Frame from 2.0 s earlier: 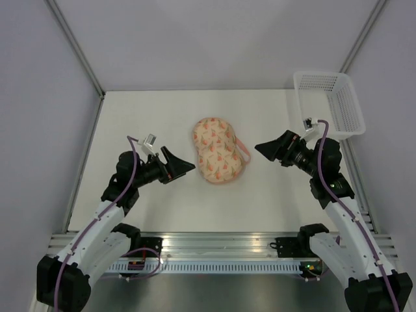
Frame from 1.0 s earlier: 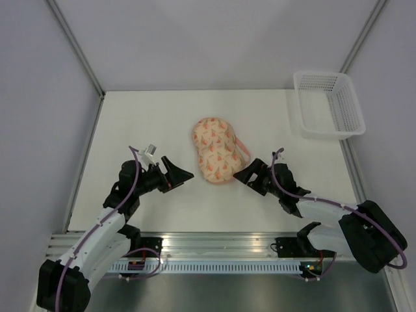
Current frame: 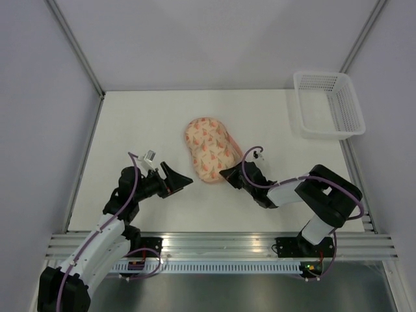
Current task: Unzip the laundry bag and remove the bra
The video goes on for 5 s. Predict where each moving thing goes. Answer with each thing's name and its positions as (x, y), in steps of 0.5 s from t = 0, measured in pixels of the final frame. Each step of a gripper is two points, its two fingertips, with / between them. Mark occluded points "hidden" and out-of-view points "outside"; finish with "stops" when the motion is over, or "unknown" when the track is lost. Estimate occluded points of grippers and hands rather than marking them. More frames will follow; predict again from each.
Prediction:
peach floral laundry bag: (211, 150) (203, 160) (202, 160) (205, 160) (202, 165) (200, 166) (201, 161) (204, 160) (198, 163) (199, 163) (201, 164)
robot's left gripper: (183, 186)/(192, 180) (185, 192)/(194, 186) (184, 183)/(193, 178) (185, 175)/(192, 169) (198, 179)/(204, 174) (201, 175)/(201, 175) (196, 172)/(196, 172) (206, 170)/(206, 170) (205, 176)/(205, 176) (211, 181)/(211, 181) (213, 182)/(213, 182)
robot's right gripper: (221, 172)/(221, 172) (216, 184)/(216, 184) (215, 178)/(215, 178) (221, 184)/(221, 184) (221, 185)/(221, 185) (221, 181)/(228, 187) (228, 185)/(241, 187) (215, 191)/(228, 189) (211, 190)/(223, 187) (209, 194)/(218, 191) (218, 191)/(218, 191)

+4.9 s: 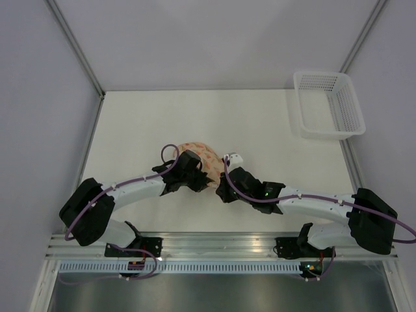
peach floral laundry bag: (201, 163) (204, 166) (203, 166) (200, 166) (196, 164) (195, 165) (196, 165) (197, 165) (199, 166) (201, 167) (209, 167)
robot's left gripper: (213, 182)/(213, 182) (212, 181)/(212, 181) (199, 179)/(199, 179) (202, 177)/(202, 177) (198, 176)/(198, 176) (200, 177)/(200, 177) (201, 176)/(201, 176) (202, 175)/(202, 175) (202, 175)/(202, 175) (203, 177)/(203, 177) (206, 177)/(206, 177)
robot's right gripper: (217, 191)/(217, 191) (221, 190)/(221, 190) (236, 194)/(236, 194) (214, 204)/(224, 200) (204, 205)/(214, 200) (207, 198)/(218, 196) (208, 198)/(217, 196) (206, 201)/(215, 199) (214, 191)/(219, 190) (220, 192)/(220, 192) (237, 195)/(237, 195)

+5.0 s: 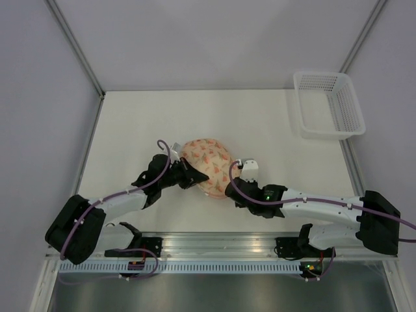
peach floral laundry bag: (210, 167) (233, 161) (233, 162) (229, 163) (231, 165) (231, 164) (234, 164) (244, 168) (240, 174) (238, 177) (237, 178)
robot's left gripper: (208, 177)/(208, 177) (224, 169)/(229, 166) (202, 183)/(213, 176) (201, 193)/(211, 180) (207, 180)/(207, 180) (207, 177)/(207, 177) (206, 173)/(206, 173) (212, 167)/(221, 162) (197, 186)/(208, 175) (209, 185)/(218, 172) (211, 188)/(220, 176)
robot's right gripper: (239, 195)/(239, 195) (247, 192)/(247, 192) (235, 193)/(235, 193) (215, 195)/(215, 195) (214, 200)/(214, 200) (227, 193)/(227, 193) (239, 191)/(239, 191) (241, 191)/(241, 191) (226, 191)/(226, 191) (218, 194)/(218, 194) (219, 194)/(219, 194)

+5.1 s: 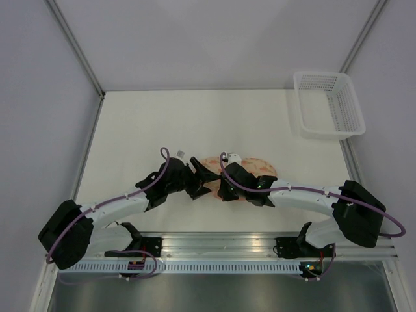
peach floral laundry bag: (237, 178) (237, 178) (237, 177) (230, 175) (219, 170) (224, 162) (233, 164) (228, 166) (227, 167) (225, 165) (222, 163)
robot's left gripper: (211, 189)/(220, 177) (209, 194)/(219, 180) (217, 183)/(217, 183) (210, 181)/(210, 181) (195, 175)/(195, 175) (204, 161)/(204, 161) (199, 171)/(211, 162) (211, 188)/(222, 176) (220, 184)/(223, 181) (218, 179)/(218, 179) (221, 179)/(221, 179)
robot's right gripper: (219, 194)/(219, 194) (219, 194)/(219, 194) (221, 193)/(221, 193) (228, 194)/(228, 194) (234, 192)/(234, 192) (242, 191)/(242, 191) (241, 192)/(241, 192) (223, 195)/(223, 195) (222, 197)/(222, 197) (226, 199)/(226, 199) (242, 198)/(242, 198)

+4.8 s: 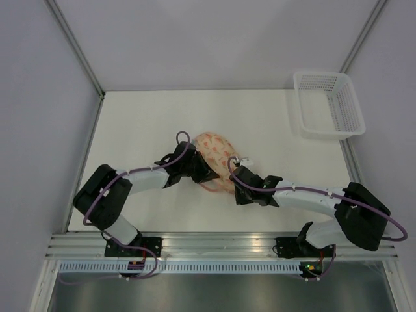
peach floral laundry bag: (222, 163) (222, 162) (241, 154) (240, 156) (238, 159) (237, 159) (235, 157) (237, 161) (234, 162) (233, 167) (235, 169)
robot's left gripper: (218, 176)/(218, 176) (219, 176)/(219, 176) (226, 158)/(235, 157) (208, 188)/(222, 180) (217, 182)/(228, 169) (223, 177)/(223, 177) (219, 172)/(219, 172) (219, 181)/(219, 181) (214, 183)/(219, 180) (196, 183)/(207, 177) (182, 185)/(191, 177)
robot's right gripper: (238, 198)/(238, 198) (249, 191)/(249, 191) (250, 189)/(250, 189) (231, 194)/(231, 194) (224, 196)/(224, 196) (226, 196)/(226, 196) (243, 193)/(243, 193) (253, 190)/(253, 190) (252, 187)/(262, 187) (243, 175)/(258, 174) (208, 186)/(221, 182)

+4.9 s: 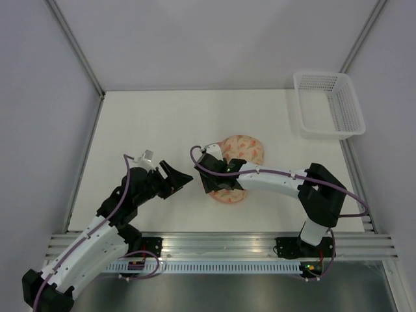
peach floral laundry bag: (235, 169) (235, 169) (235, 169) (235, 169) (238, 168) (242, 167) (261, 165) (268, 167) stops
robot's left gripper: (182, 185)/(192, 177) (181, 190)/(191, 181) (181, 191)/(191, 182) (181, 192)/(191, 183) (181, 193)/(191, 184) (182, 194)/(192, 185) (185, 192)/(195, 183) (187, 190)/(197, 182) (200, 182)/(209, 175) (198, 186)/(207, 180) (196, 189)/(205, 183)
robot's right gripper: (209, 186)/(222, 181) (200, 186)/(212, 181) (208, 184)/(211, 183) (216, 180)/(216, 180) (221, 188)/(221, 188) (243, 174)/(243, 174) (303, 172)/(303, 173) (292, 162)/(309, 175) (258, 153)/(276, 160) (250, 155)/(264, 160) (255, 163)/(255, 163)

